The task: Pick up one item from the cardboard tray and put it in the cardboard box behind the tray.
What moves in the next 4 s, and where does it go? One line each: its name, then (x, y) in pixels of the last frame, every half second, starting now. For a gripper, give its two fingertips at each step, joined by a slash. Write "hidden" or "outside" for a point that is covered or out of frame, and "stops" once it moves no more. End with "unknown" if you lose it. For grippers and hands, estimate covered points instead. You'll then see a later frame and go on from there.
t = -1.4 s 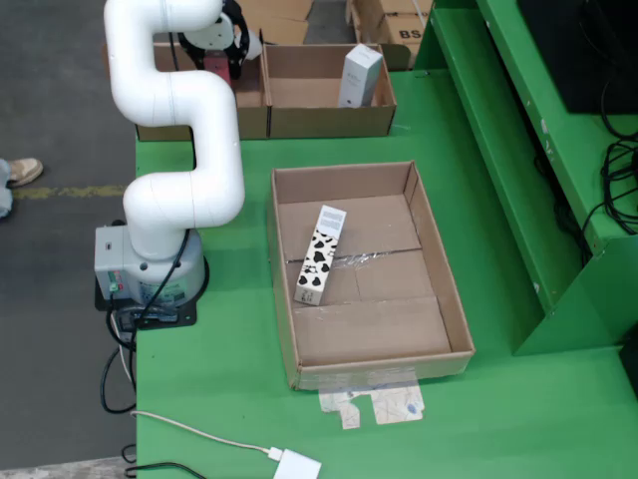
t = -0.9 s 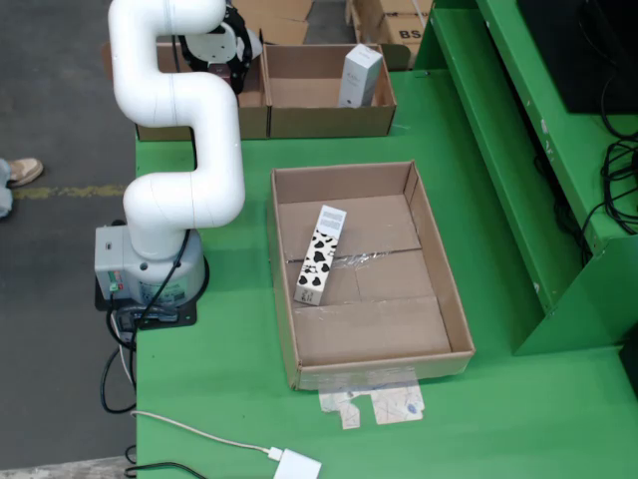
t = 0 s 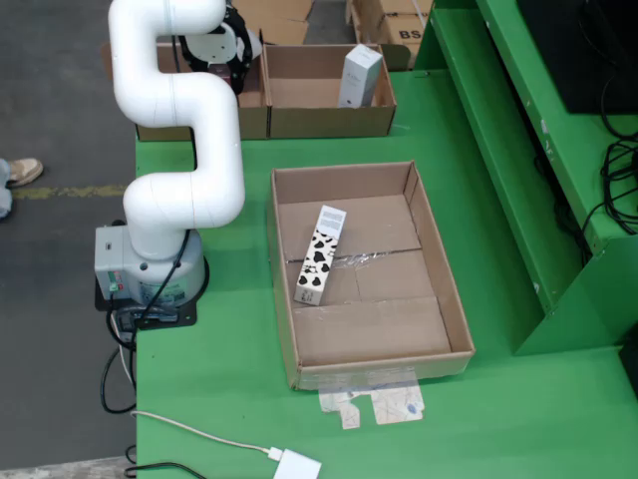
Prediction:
robot gripper: (205, 91)/(236, 91) (193, 89)/(247, 89) (183, 82)/(258, 82) (183, 82)/(259, 82) (184, 76)/(261, 77) (189, 56)/(266, 58) outside outside outside

